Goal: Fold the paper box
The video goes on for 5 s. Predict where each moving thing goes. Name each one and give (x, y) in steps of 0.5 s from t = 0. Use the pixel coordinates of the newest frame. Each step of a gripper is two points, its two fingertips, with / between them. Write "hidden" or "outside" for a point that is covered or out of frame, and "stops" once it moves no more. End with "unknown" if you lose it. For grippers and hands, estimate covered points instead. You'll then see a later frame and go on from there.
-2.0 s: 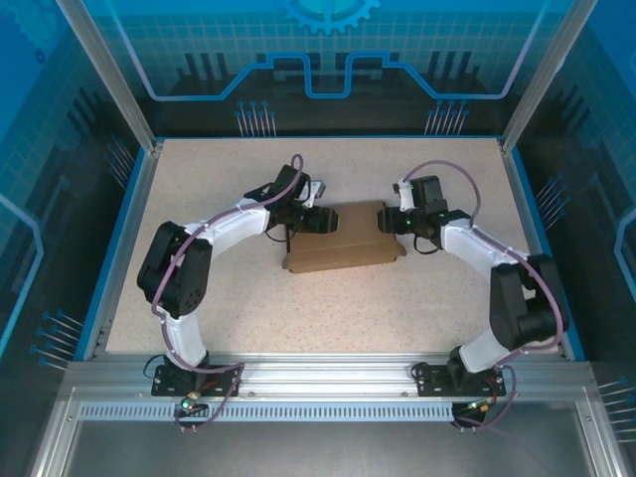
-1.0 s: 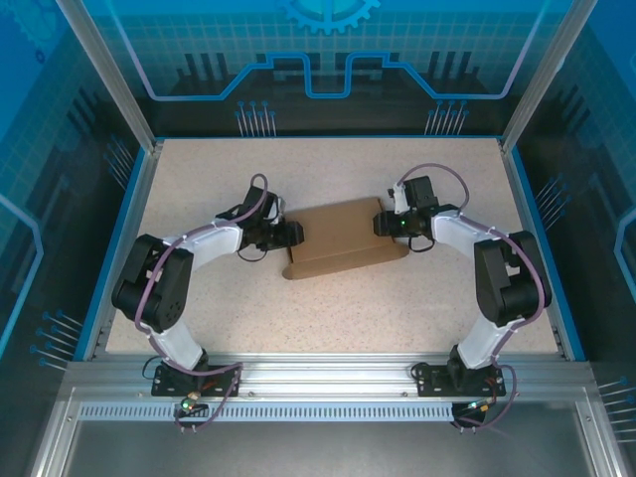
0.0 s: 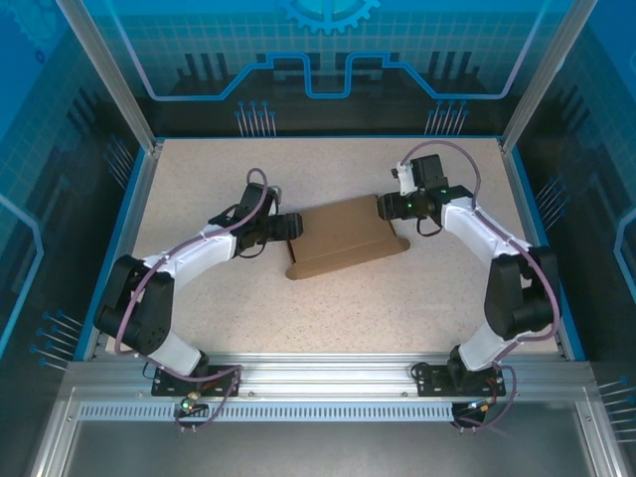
brown cardboard box: (343, 236) (343, 237) (343, 238) (343, 239) (343, 239) (343, 240) (343, 240) (344, 241) (348, 236) (352, 234) (357, 236)
robot's left gripper: (272, 227)/(297, 226) (273, 208)/(298, 207) (302, 198)/(323, 200) (304, 214)/(324, 217) (300, 231)/(320, 232) (301, 222)/(321, 224) (303, 227)/(319, 228) (308, 229)/(321, 230) (313, 228)/(327, 229) (320, 233)/(335, 234) (330, 244)/(344, 245)
robot's right gripper: (382, 208)/(401, 205) (379, 224)/(403, 220) (349, 246)/(369, 239) (346, 249)/(365, 244) (360, 231)/(381, 228) (368, 249)/(388, 252) (360, 242)/(376, 249) (356, 244)/(369, 250) (361, 228)/(374, 233) (361, 217)/(375, 220) (354, 215)/(367, 216)

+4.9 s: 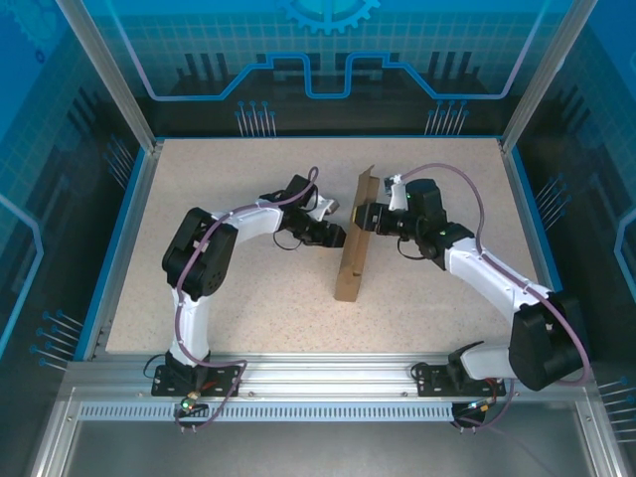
brown cardboard box: (357, 236) (357, 236) (357, 236) (356, 236) (355, 236) (357, 231) (360, 227) (349, 215) (352, 219) stops
robot's left gripper: (329, 244)/(344, 245) (324, 241)/(341, 242) (309, 242)/(335, 248) (324, 251)/(354, 267) (334, 253)/(361, 267) (337, 250)/(354, 262) (330, 242)/(341, 253) (316, 223)/(323, 234) stops
robot's right gripper: (355, 214)/(368, 215) (353, 216)/(365, 217) (353, 216)/(366, 216) (352, 215)/(364, 216) (352, 215)/(364, 215) (351, 213)/(370, 214) (389, 180)/(413, 178) (399, 169)/(419, 154) (397, 185)/(408, 166) (404, 183)/(410, 173) (405, 179)/(406, 179)

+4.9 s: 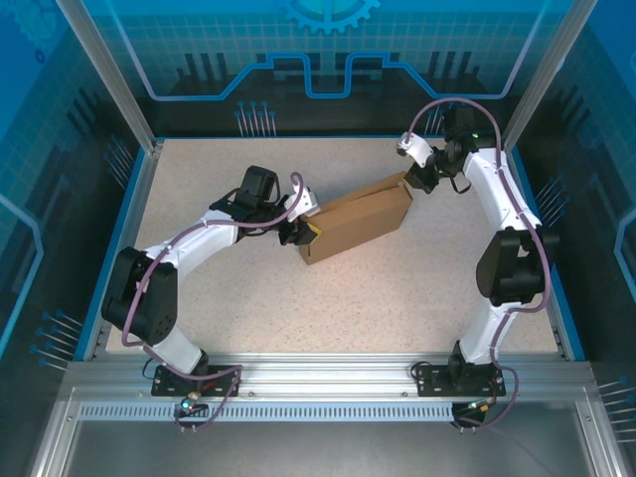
robot's left gripper: (316, 220)/(320, 233) (315, 219)/(319, 232) (316, 219)/(320, 231) (316, 218)/(320, 230) (315, 211)/(322, 228) (298, 195)/(315, 211) (288, 217)/(297, 222) (294, 214)/(294, 215) (300, 212)/(301, 212) stops
robot's right gripper: (406, 180)/(407, 178) (405, 180)/(406, 180) (407, 185)/(408, 184) (407, 185)/(408, 185) (408, 188)/(408, 187) stops

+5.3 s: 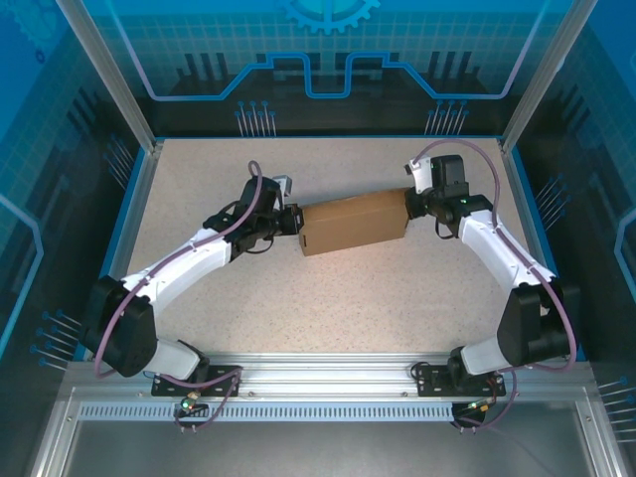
robot's left gripper: (299, 218)/(301, 218) (291, 217)/(310, 219) (282, 202)/(303, 200) (282, 209)/(301, 202) (285, 215)/(301, 208) (285, 215)/(301, 208) (285, 214)/(302, 208) (285, 214)/(302, 207) (285, 216)/(302, 209) stops
robot's right gripper: (410, 196)/(411, 195) (408, 198)/(409, 197) (408, 198)/(409, 198) (409, 200)/(410, 199) (406, 203)/(412, 201) (403, 203)/(422, 195) (397, 185)/(418, 179) (405, 194)/(423, 192) (403, 199)/(422, 198) (402, 203)/(420, 202) (402, 203)/(419, 203)

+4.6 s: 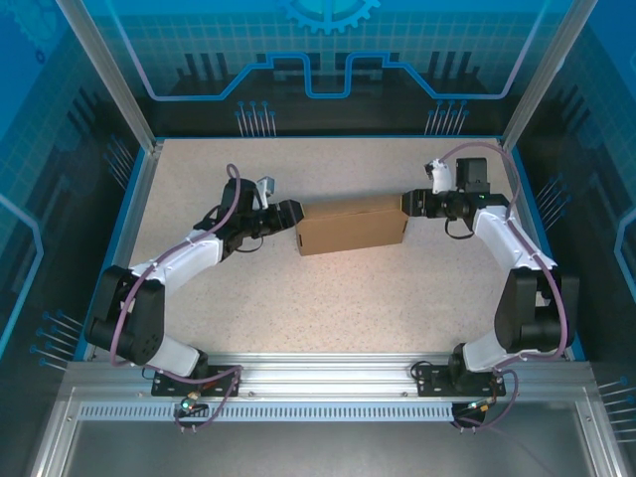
brown cardboard box: (353, 225) (353, 225) (354, 226) (354, 226) (355, 226) (355, 225) (356, 222) (355, 202) (351, 197) (347, 198) (347, 204)
robot's left gripper: (286, 220)/(302, 213) (287, 219)/(303, 213) (288, 219)/(304, 213) (288, 219)/(304, 213) (289, 219)/(305, 213) (293, 217)/(306, 212) (299, 212)/(307, 208) (300, 193)/(309, 188) (297, 181)/(307, 176) (293, 191)/(304, 186) (292, 201)/(304, 196)
robot's right gripper: (403, 203)/(419, 203) (402, 204)/(419, 204) (397, 206)/(410, 206) (399, 206)/(410, 206) (397, 206)/(412, 207) (394, 208)/(410, 209) (394, 204)/(411, 205) (395, 186)/(411, 187) (389, 182)/(405, 183) (385, 194)/(402, 193) (383, 202)/(401, 200)

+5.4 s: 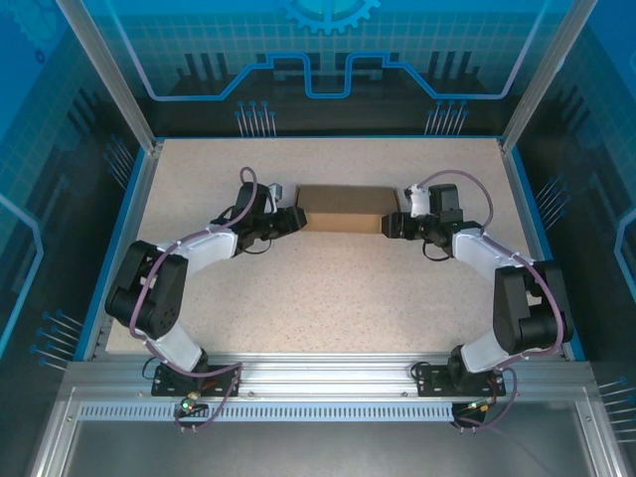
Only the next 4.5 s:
robot's left gripper: (292, 225)/(305, 219) (292, 241)/(305, 235) (292, 246)/(307, 240) (287, 248)/(308, 241) (279, 232)/(302, 227) (239, 202)/(272, 200) (213, 196)/(249, 191) (202, 212)/(237, 206) (207, 224)/(241, 221) (207, 226)/(242, 226)
robot's right gripper: (382, 224)/(400, 223) (380, 233)/(398, 233) (380, 239)/(398, 240) (384, 238)/(405, 238) (399, 219)/(423, 217) (425, 202)/(462, 200) (445, 195)/(486, 196) (446, 211)/(484, 216) (433, 222)/(467, 225) (417, 225)/(450, 222)

